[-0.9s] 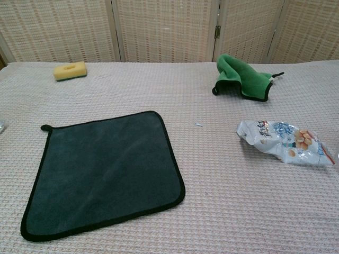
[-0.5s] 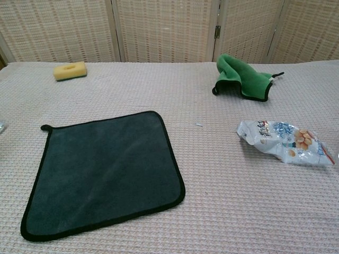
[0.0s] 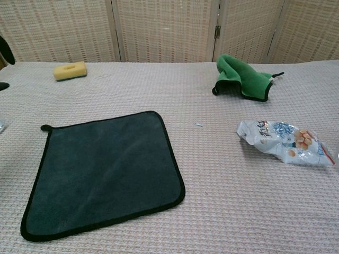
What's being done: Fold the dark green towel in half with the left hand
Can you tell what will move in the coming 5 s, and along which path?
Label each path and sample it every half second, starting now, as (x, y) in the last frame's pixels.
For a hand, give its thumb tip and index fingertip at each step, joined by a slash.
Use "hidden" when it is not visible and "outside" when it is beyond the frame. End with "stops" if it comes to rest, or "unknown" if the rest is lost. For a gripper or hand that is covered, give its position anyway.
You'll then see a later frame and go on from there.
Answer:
dark green towel with yellow underside: (102, 174) (102, 174) (102, 174) (102, 174) (102, 174) (102, 174) (102, 173) (102, 173) (102, 176) (102, 182) (102, 187)
left robot hand: (8, 85)/(13, 63) (55, 91)/(59, 77) (70, 106)/(73, 97) (83, 118)/(86, 111) (89, 125)/(92, 119) (91, 126)/(92, 122) (93, 124)/(93, 121) (93, 132)/(94, 128) (93, 147)/(94, 143) (88, 165)/(91, 160) (82, 179)/(85, 174)

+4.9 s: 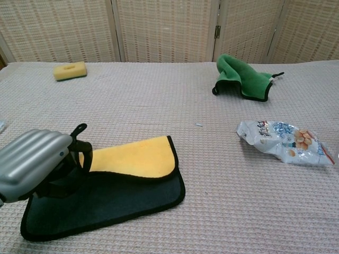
left robot hand: (82, 178)/(85, 173) (80, 185)/(83, 179) (77, 192)/(81, 186) (76, 199)/(79, 193) (76, 206)/(80, 199) (47, 229)/(88, 179) (36, 189)/(61, 159) (32, 170)/(48, 153) (37, 182)/(54, 165) (35, 191)/(52, 173) (25, 195)/(44, 175)

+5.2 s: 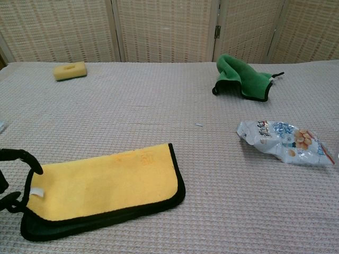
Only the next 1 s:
left robot hand: (20, 194)/(41, 173) (0, 172)/(12, 148) outside

